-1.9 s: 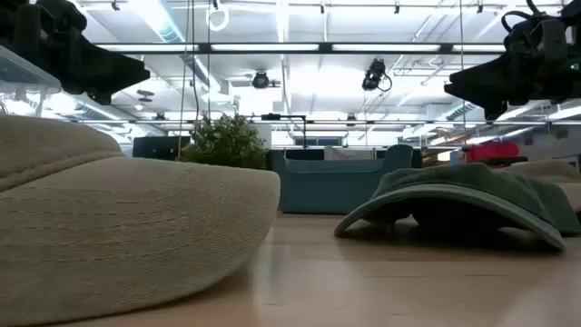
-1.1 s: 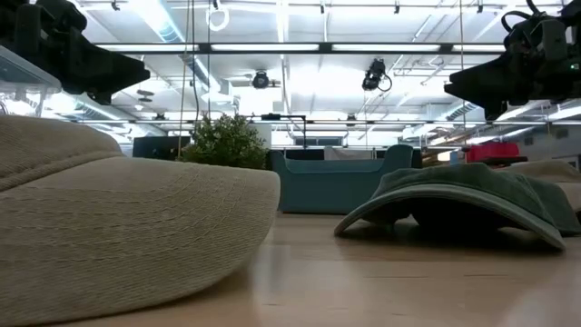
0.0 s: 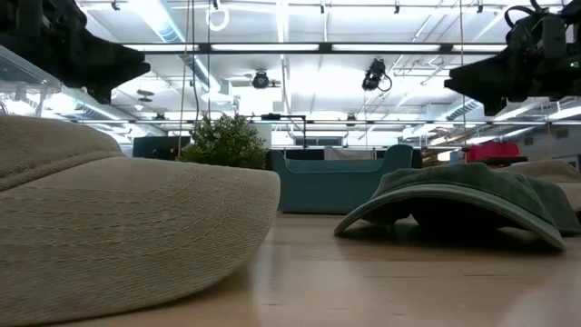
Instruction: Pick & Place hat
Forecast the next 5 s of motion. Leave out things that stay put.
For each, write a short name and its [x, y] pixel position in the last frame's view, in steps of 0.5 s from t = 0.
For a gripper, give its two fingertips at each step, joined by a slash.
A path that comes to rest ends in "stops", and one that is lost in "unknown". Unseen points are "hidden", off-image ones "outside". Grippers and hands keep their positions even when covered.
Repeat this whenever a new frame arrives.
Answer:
tan visor: hidden hidden hidden hidden hidden hidden hidden [221, 142] [249, 121] [261, 125] [256, 134]
robot's left gripper: [150, 64]/[145, 54] [156, 55]/[152, 44] [168, 55]/[168, 44] [166, 100]/[174, 96] [163, 151]/[173, 149] [171, 181]/[181, 180] [182, 181]/[183, 181] [218, 126]/[218, 126] [252, 90]/[251, 90] [255, 109]/[255, 109] [256, 108]/[255, 108]
robot's right gripper: [450, 74]/[445, 83] [452, 53]/[446, 64] [433, 37]/[428, 47] [390, 66]/[388, 74] [378, 95]/[377, 101] [378, 100]/[377, 106] [379, 101]/[378, 107] [360, 61]/[359, 68] [317, 47]/[315, 53] [275, 95]/[269, 91] [274, 124]/[271, 120]

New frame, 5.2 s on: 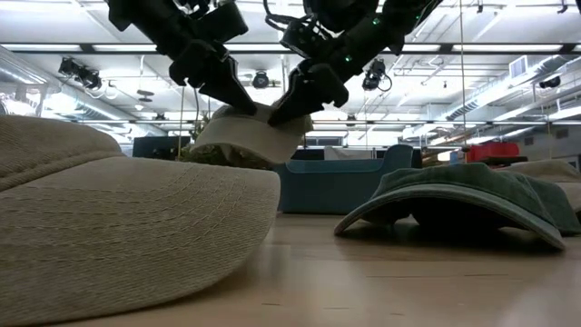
tan visor: [251, 136] [260, 137] [305, 124] [355, 131] [356, 143] [358, 158] [360, 163] stops
tan visor: [543, 191] [543, 191] [543, 191] [543, 191] [543, 191] [543, 191] [543, 191] [543, 191] [530, 182] [499, 160] [468, 138]
green visor: [459, 204] [459, 204] [459, 204] [459, 204] [459, 204] [459, 204] [459, 204] [459, 204] [454, 204] [441, 203] [428, 202]
robot's right gripper: [271, 121]/[271, 120] [272, 122]/[272, 122] [305, 119]/[305, 119] [361, 123]/[361, 123] [342, 134]/[342, 134] [346, 158]/[349, 158] [347, 133]/[354, 132] [437, 114]/[435, 116] [511, 151]/[505, 151] [535, 188]/[532, 186] [466, 113]/[466, 113]

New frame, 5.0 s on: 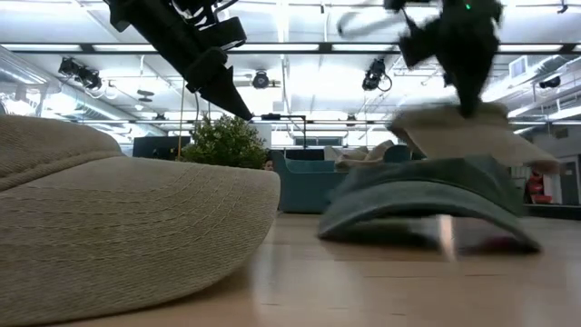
tan visor: [468, 138] [392, 104] [353, 130] [353, 150] [332, 148] [330, 151] [344, 164] [350, 169] stops
green visor: [428, 202] [363, 204] stops
robot's left gripper: [248, 117]/[250, 117] [248, 117]/[250, 117] [249, 116]/[251, 117] [249, 116]/[251, 117] [249, 116]/[251, 117] [250, 113]/[254, 114] [251, 110]/[255, 109] [229, 86]/[223, 73] [140, 87]/[105, 62] [128, 110]/[68, 71] [115, 204]/[72, 193]
robot's right gripper: [466, 113]/[466, 113] [374, 68]/[374, 68] [352, 105]/[353, 106] [359, 128]/[361, 129] [339, 109]/[347, 111] [315, 112]/[315, 113] [347, 178]/[347, 178] [340, 130]/[340, 130] [327, 103]/[327, 106] [324, 87]/[324, 93] [324, 86]/[323, 92]

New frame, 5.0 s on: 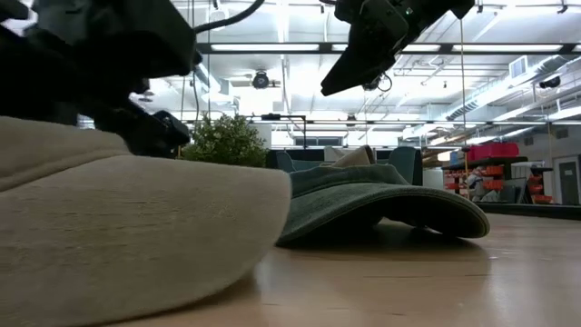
tan visor: [127, 220] [218, 78] [253, 91] [253, 119] [248, 113] [272, 113] [284, 111] [294, 110] [309, 119] [331, 116] [337, 118]
robot's left gripper: [115, 204]/[72, 193] [202, 80]/[201, 78] [243, 105]/[244, 105] [245, 118]/[246, 117] [242, 125]/[244, 125] [259, 112]/[261, 111] [273, 99]/[274, 98] [273, 97]/[274, 96] [268, 106]/[274, 100] [278, 89]/[287, 81] [277, 91]/[286, 84]
robot's right gripper: [324, 86]/[323, 92] [324, 86]/[323, 92] [312, 76]/[314, 77] [333, 85]/[337, 78] [305, 39]/[308, 42] [302, 50]/[305, 50] [307, 106]/[313, 91] [304, 102]/[307, 91] [313, 109]/[313, 108] [344, 88]/[344, 88] [350, 101]/[350, 101]

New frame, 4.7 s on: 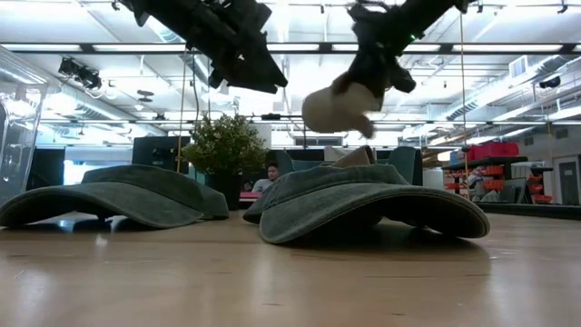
tan visor: [340, 109] [335, 124] [338, 137] [340, 150] [342, 161] stops
green visor: [114, 197] [114, 197] [114, 197] [114, 197] [114, 197] [114, 197] [115, 197] [124, 179] [168, 83] [129, 53] [68, 40]
robot's left gripper: [276, 91]/[286, 84] [277, 91]/[286, 84] [276, 92]/[285, 85] [276, 92]/[285, 85] [269, 94]/[279, 87] [210, 134]/[213, 127] [169, 160]/[178, 151] [161, 196]/[165, 193] [209, 71]/[209, 70] outside outside
robot's right gripper: [348, 80]/[348, 80] [337, 99]/[337, 99] [332, 155]/[332, 155] [334, 158]/[331, 153] [348, 127]/[345, 121] [352, 65]/[349, 69] [349, 83]/[341, 89] [345, 101]/[334, 106] [344, 100]/[333, 105] stops

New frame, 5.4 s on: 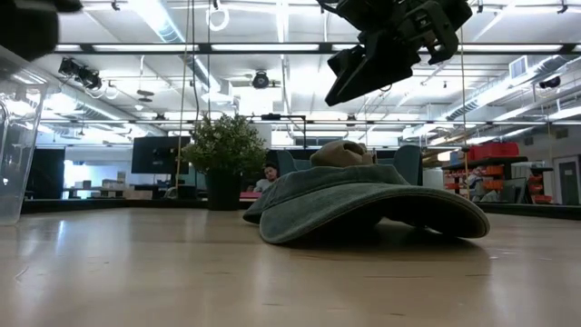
green visor: [363, 204] [363, 204] [363, 204] [363, 204] [363, 204] [363, 204] [363, 204] [361, 205] [357, 207] [338, 193] [316, 174]
green visor: [20, 29] [5, 20] [5, 33] [5, 72] [5, 95] stops
robot's left gripper: outside outside outside outside outside [217, 57]/[222, 52] [258, 94]/[258, 86] [280, 115]/[277, 103] [296, 91]/[293, 74] [295, 87]/[296, 64] [316, 103]/[316, 82]
robot's right gripper: [341, 98]/[329, 101] [336, 93]/[325, 97] [336, 93]/[325, 96] [331, 87]/[320, 91] [337, 71]/[321, 77] [373, 84]/[348, 98] [449, 103]/[414, 120] [393, 96]/[366, 108] [386, 177]/[363, 179] [365, 185]/[363, 185] [336, 150]/[335, 150]

